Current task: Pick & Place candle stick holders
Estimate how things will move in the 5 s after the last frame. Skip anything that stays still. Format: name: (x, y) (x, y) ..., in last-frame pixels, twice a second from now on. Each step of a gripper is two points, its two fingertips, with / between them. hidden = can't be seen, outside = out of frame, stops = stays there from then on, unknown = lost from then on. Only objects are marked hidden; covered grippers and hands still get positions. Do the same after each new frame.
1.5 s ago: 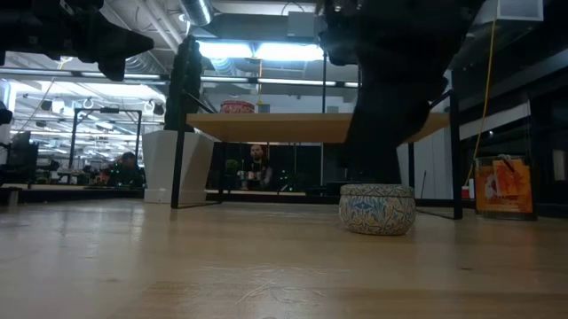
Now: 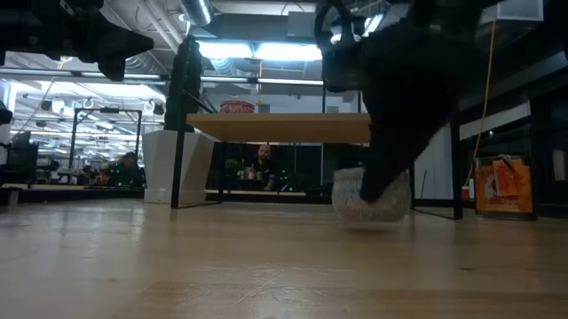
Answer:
multicolored patterned candle tin: (372, 195) (324, 145) (276, 96) (256, 96) (264, 101) (266, 105) (269, 108) stops
robot's right gripper: (364, 189)/(369, 192) (323, 122)/(335, 137) (266, 82)/(284, 99) (244, 83)/(264, 95) (250, 91)/(271, 99) (254, 96)/(277, 104) (252, 96)/(278, 105) (250, 61)/(277, 76) (245, 28)/(262, 44) (280, 65)/(281, 66) (278, 102)/(279, 102)

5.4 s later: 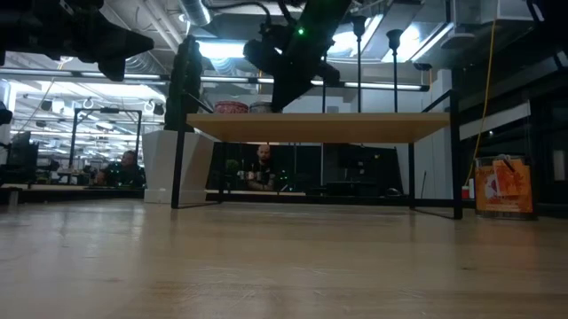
robot's right gripper: (274, 104)/(275, 104) (275, 114)/(276, 114) (269, 75)/(270, 75) (342, 10)/(342, 11) outside outside outside outside outside outside outside

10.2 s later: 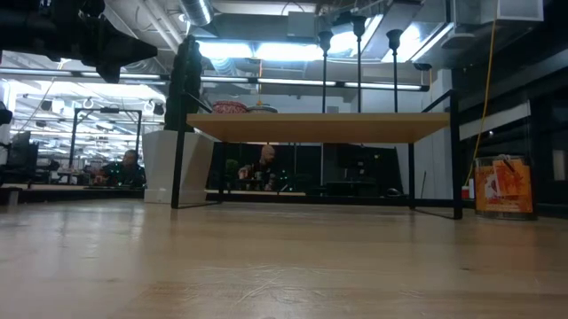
blue patterned candle tin: hidden hidden hidden hidden (392, 194) (269, 139) (224, 95) (243, 95) (250, 99) (257, 103) (257, 103)
robot's right gripper: outside outside outside (539, 226)/outside (352, 185)/(379, 190) (233, 126)/(260, 144) (198, 61)/(227, 73) (237, 94)/(265, 100) (235, 97)/(266, 103) (235, 93)/(266, 100) (242, 60)/(270, 67)

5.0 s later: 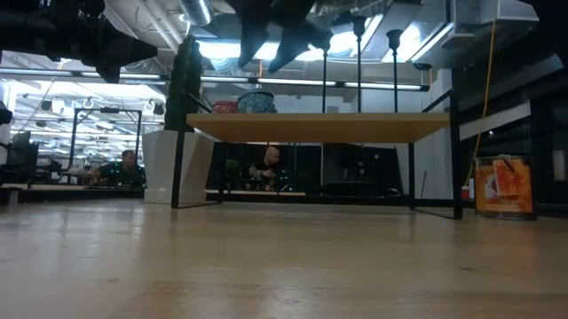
robot's right gripper: (242, 60)/(270, 67) (310, 35)/(326, 45) outside/(371, 6) (455, 39)/(462, 46) (517, 89)/(526, 93) (524, 121)/(533, 119) (534, 132)/(539, 130) (534, 127)/(529, 123) (529, 128)/(520, 125) (532, 156)/(521, 151) (535, 155)/(528, 151)

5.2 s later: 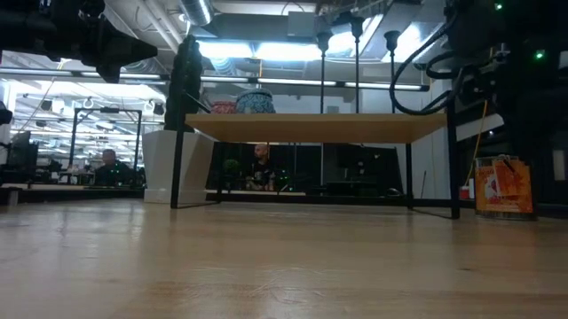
glass candle jar with orange label: (505, 188) (505, 188) (505, 188) (504, 188) (500, 188) (492, 188) stops
metal jar lid with orange tag: (502, 159) (502, 159) (502, 159) (501, 160) (498, 160) (491, 160) (486, 149) (485, 139) (488, 142) stops
wooden shelf with black frame: (314, 149) (309, 149) (307, 149) (304, 149) stops
robot's right gripper: (526, 156)/(519, 151) (513, 158)/(506, 153) (503, 157)/(497, 152) (498, 157)/(493, 152) (494, 158)/(491, 155) (494, 156)/(494, 155) (485, 130)/(485, 130) (487, 113)/(487, 114) (491, 112)/(491, 112) (488, 113)/(488, 113) (490, 120)/(490, 120)

